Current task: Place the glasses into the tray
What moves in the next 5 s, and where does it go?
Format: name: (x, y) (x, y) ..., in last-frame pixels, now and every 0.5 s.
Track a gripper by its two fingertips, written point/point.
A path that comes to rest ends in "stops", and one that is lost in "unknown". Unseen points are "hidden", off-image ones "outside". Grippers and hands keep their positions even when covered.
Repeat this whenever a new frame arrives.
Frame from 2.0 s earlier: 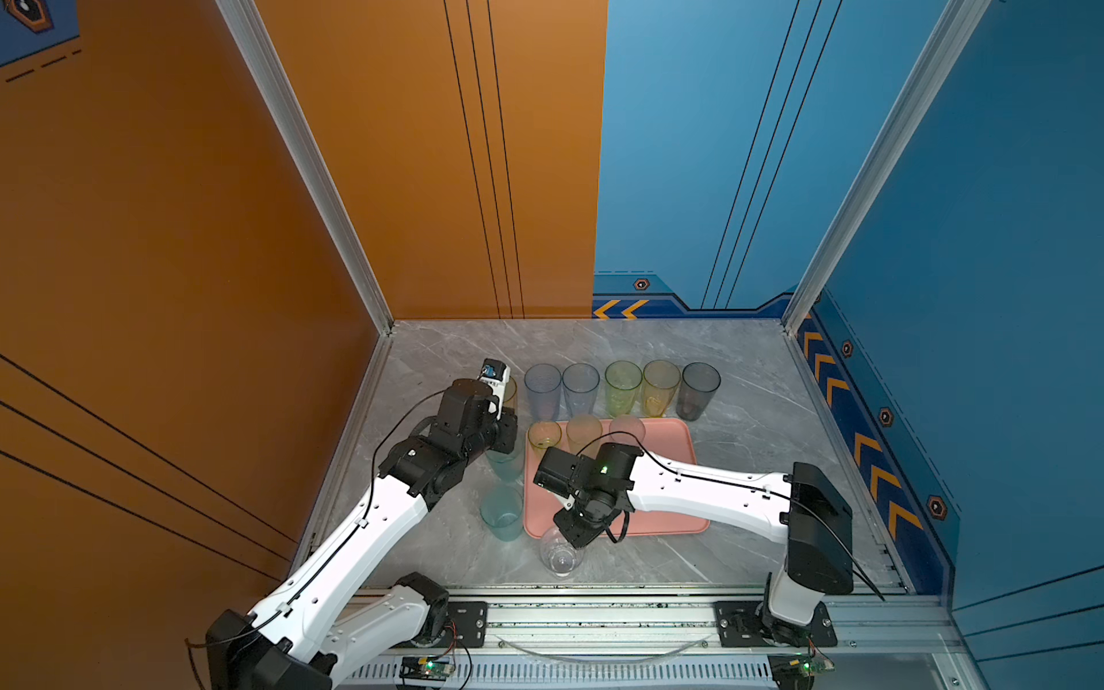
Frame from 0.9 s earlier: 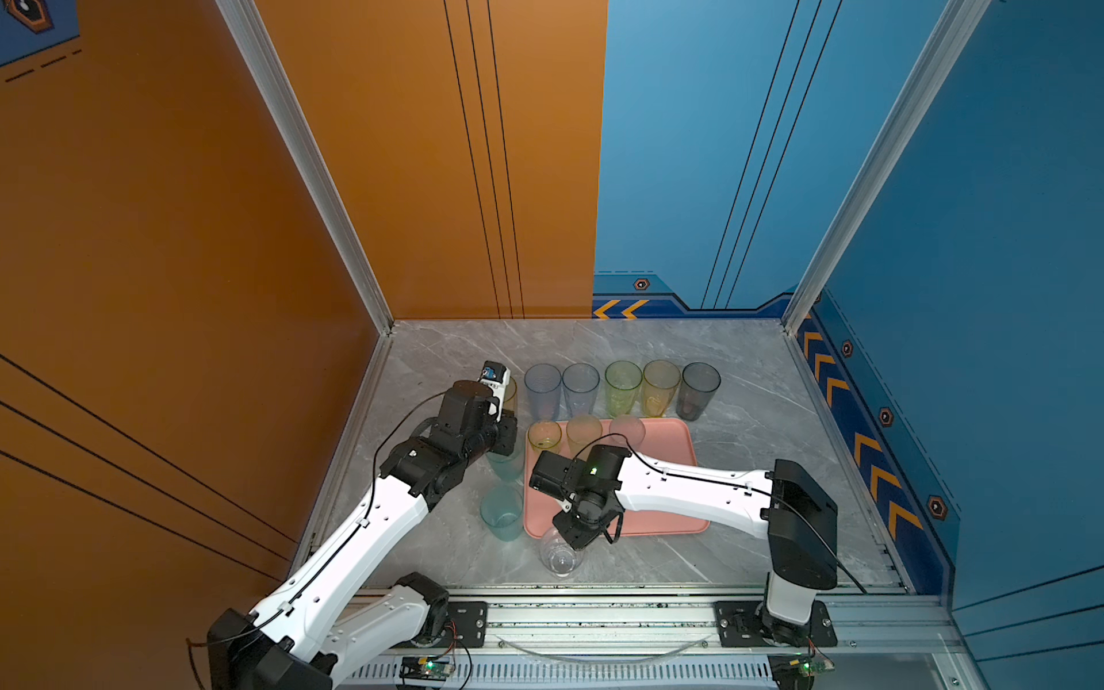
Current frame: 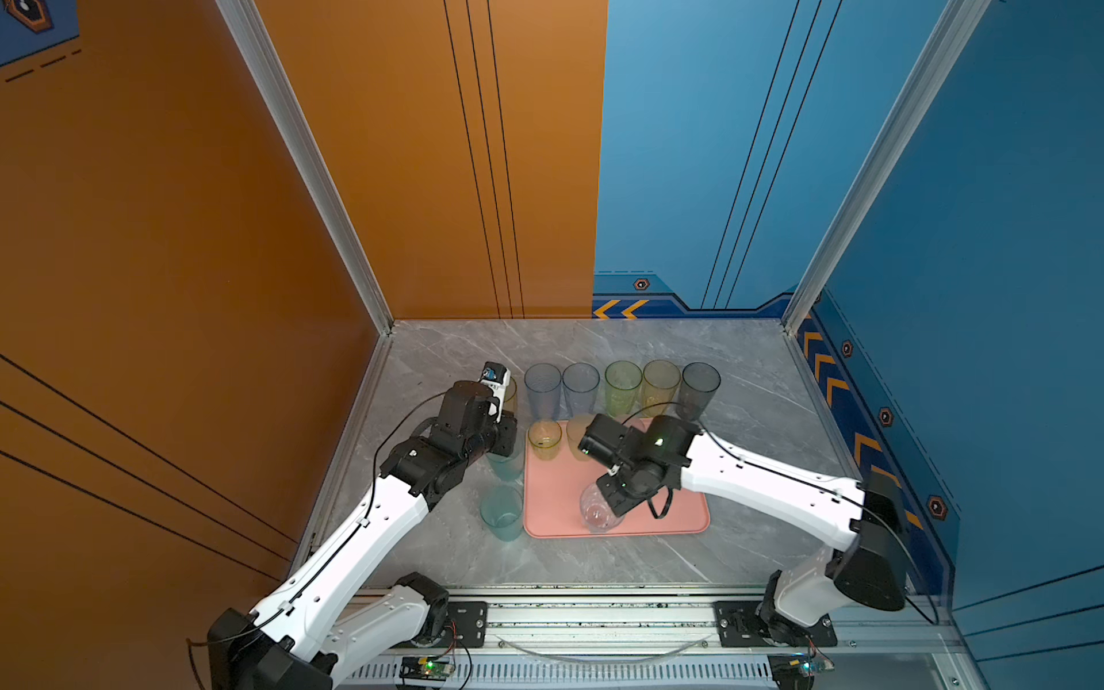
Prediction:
small clear glass: (600, 507) (661, 460) (679, 436) (671, 433) stops
robot's left gripper: (503, 414)/(511, 416) (506, 413)/(515, 416) (505, 418)/(513, 421) (503, 419)/(512, 422) (502, 412)/(511, 415) (500, 417)/(509, 419) (498, 416)/(507, 419) (497, 418)/(506, 421) (495, 422)/(503, 424) (480, 432)/(488, 434) (484, 478)/(492, 479)
robot's right gripper: (620, 494)/(621, 494) (702, 445)/(702, 444) (703, 428)/(703, 428) (691, 426)/(692, 426) (688, 425)/(689, 425) (686, 427)/(687, 427) (684, 427)/(689, 427) (683, 427)/(691, 426) (688, 423)/(697, 421) (690, 423)/(702, 421) (655, 430)/(666, 426)

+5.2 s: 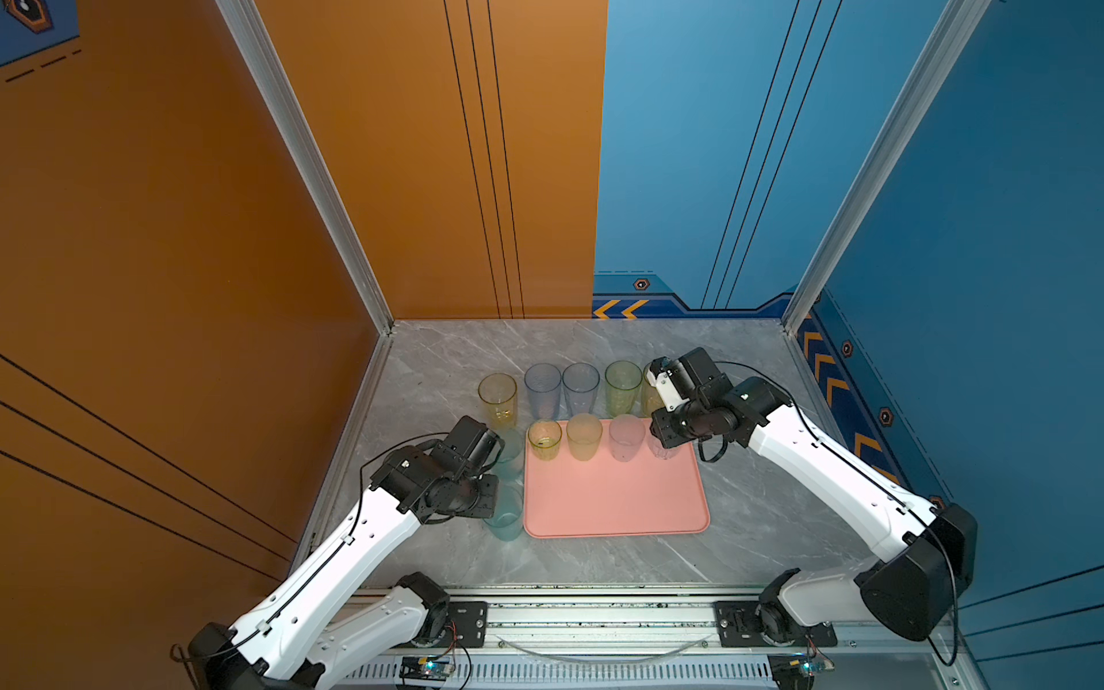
teal glass: (502, 512) (502, 512) (503, 512) (503, 512) (505, 514) (502, 516) (512, 492) (580, 471) (616, 472) (652, 474) (679, 476)
robot's left gripper: (477, 499)/(485, 500) (475, 508)/(483, 508) (479, 509)/(488, 510) (481, 510)/(488, 511) (485, 511)/(486, 511) (481, 514)/(482, 514) (481, 485)/(482, 485) (581, 454)/(582, 454) (669, 454)/(669, 455) stops
robot's right gripper: (654, 430)/(665, 426) (654, 428)/(666, 424) (652, 429)/(664, 425) (652, 430)/(664, 426) (653, 432)/(664, 428) (661, 429)/(672, 426) (696, 419)/(709, 418) (715, 419)/(729, 420) (727, 423)/(740, 425) stops

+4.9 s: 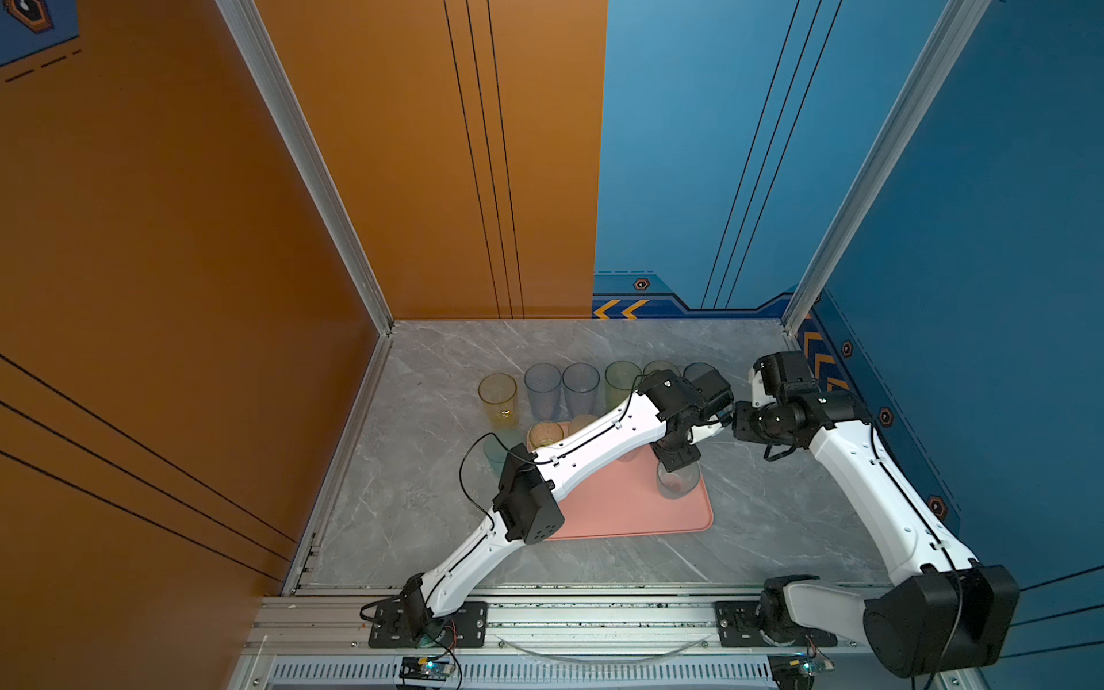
robot's left gripper: (670, 456)/(671, 457) (674, 457)/(674, 458) (673, 454)/(676, 460) (672, 450)/(677, 460) (673, 443)/(678, 453) (633, 400)/(638, 406) (543, 391)/(550, 394) (528, 389)/(536, 391) stops
robot's right gripper: (735, 426)/(749, 428) (731, 427)/(744, 429) (730, 428)/(744, 429) (729, 427)/(745, 430) (733, 423)/(749, 426) (721, 441)/(732, 443) (704, 465)/(713, 465) (702, 470)/(711, 470) stops

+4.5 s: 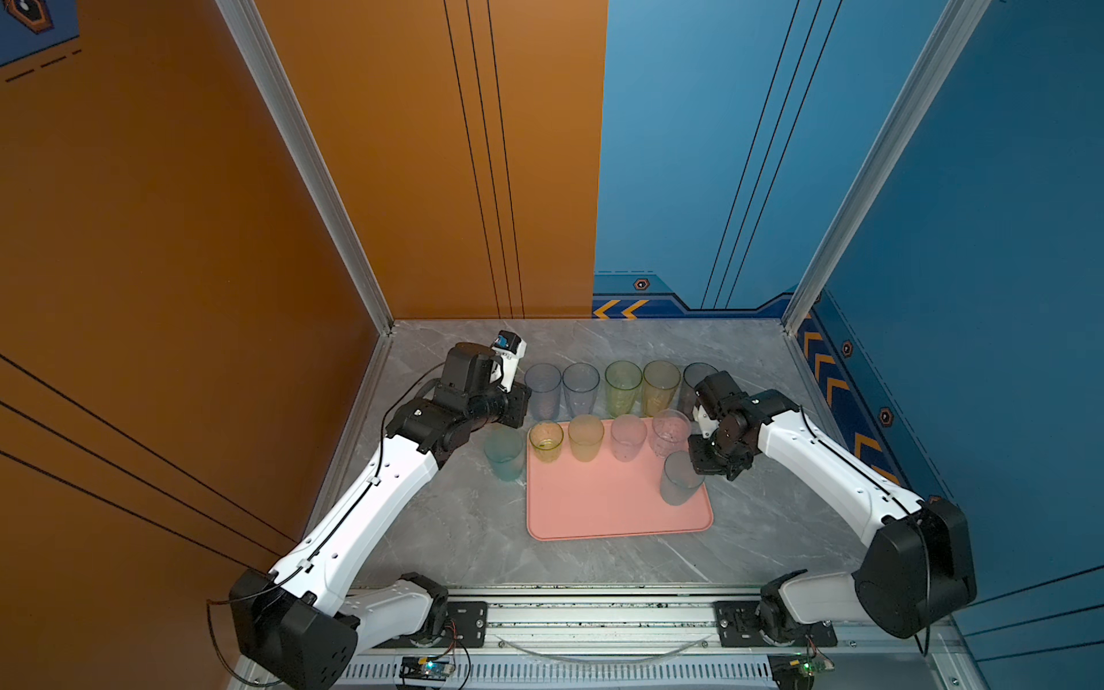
teal glass: (681, 478) (681, 473) (681, 468) (681, 462) (681, 456) stops
robot's left gripper: (522, 390)/(530, 393) (522, 390)/(530, 393) (522, 390)/(529, 392) (521, 390)/(528, 392) (521, 390)/(528, 392) (520, 390)/(527, 392) (520, 390)/(528, 392) (520, 391)/(527, 393) (504, 403)/(512, 405) (478, 424)/(485, 425) (476, 435)/(482, 436)
robot's right gripper: (699, 469)/(704, 469) (702, 465)/(704, 465) (703, 461)/(704, 461) (704, 455)/(704, 455) (705, 450)/(706, 450) (704, 445)/(705, 445) (701, 443)/(705, 443) (697, 441)/(709, 442) (705, 426)/(721, 427) (658, 428)/(671, 425) (632, 441)/(644, 437)

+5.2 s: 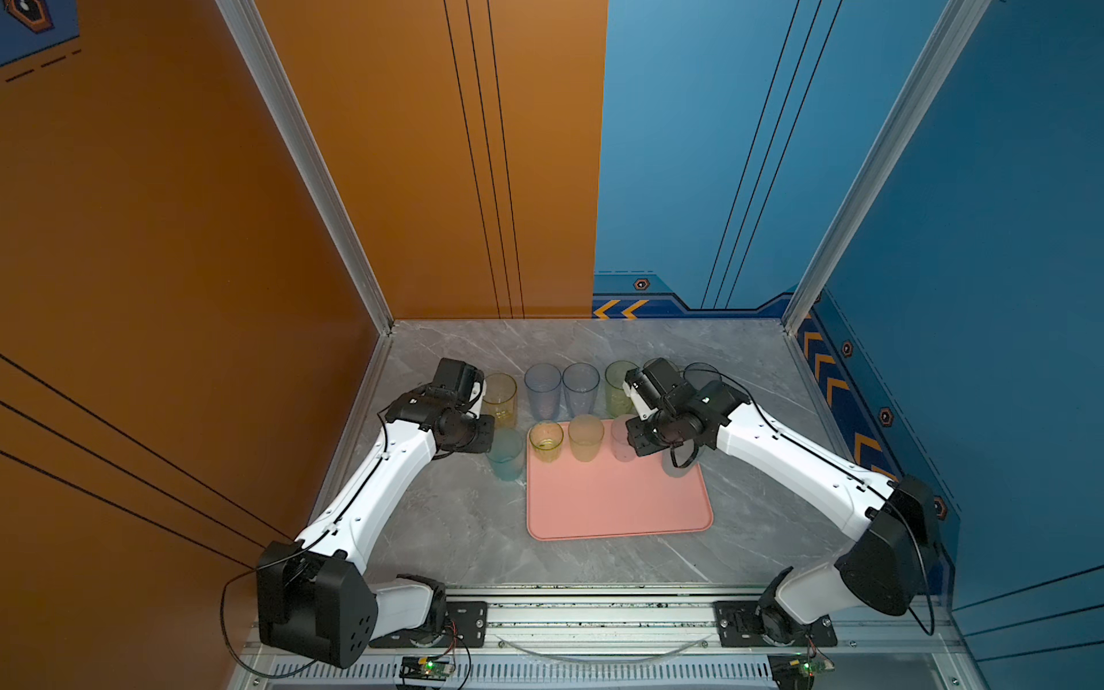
teal glass: (505, 454) (505, 454) (506, 454) (505, 452) (516, 443) (601, 465) (639, 479) (640, 474) (635, 467) (634, 462) (633, 457)
robot's left gripper: (478, 439)/(485, 440) (484, 444)/(492, 444) (487, 447)/(492, 448) (488, 448)/(489, 448) (488, 426)/(489, 427) (589, 443)/(589, 444) (635, 457)/(636, 458) (630, 457)/(631, 458) (623, 445)/(624, 446) stops
robot's right gripper: (631, 440)/(643, 436) (637, 436)/(649, 432) (640, 438)/(652, 434) (640, 439)/(652, 435) (660, 427)/(672, 424) (698, 413)/(711, 413) (698, 414)/(711, 414) (695, 413)/(707, 413) stops

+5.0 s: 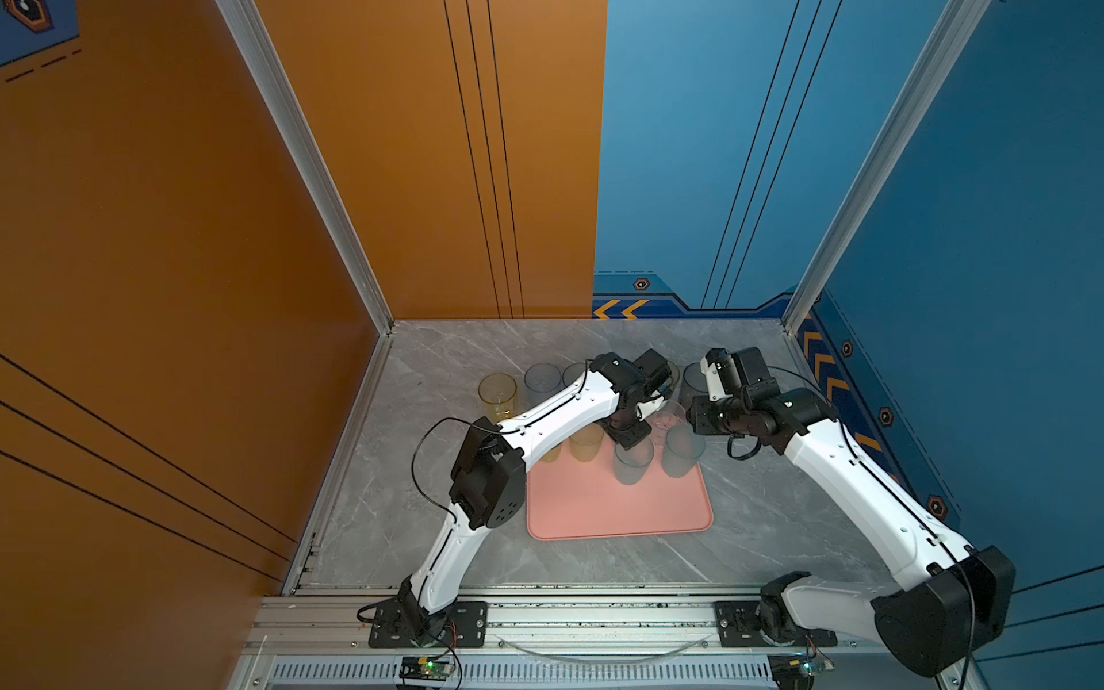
dark grey glass: (697, 392) (697, 392) (697, 392) (697, 392) (697, 392) (697, 392) (697, 392) (697, 392) (697, 392) (707, 386) (723, 378)
robot's left gripper: (623, 437)/(623, 438) (623, 437)/(625, 439) (623, 435)/(627, 440) (624, 427)/(631, 434) (610, 401)/(616, 407) (489, 391)/(496, 392) stops
robot's right gripper: (689, 416)/(702, 416) (689, 416)/(701, 416) (688, 416)/(702, 416) (688, 416)/(702, 416) (688, 416)/(702, 416) (711, 404)/(725, 405) (722, 375)/(731, 377) (720, 375)/(728, 377) (719, 381)/(726, 382) (721, 381)/(722, 381) (733, 386)/(734, 386)

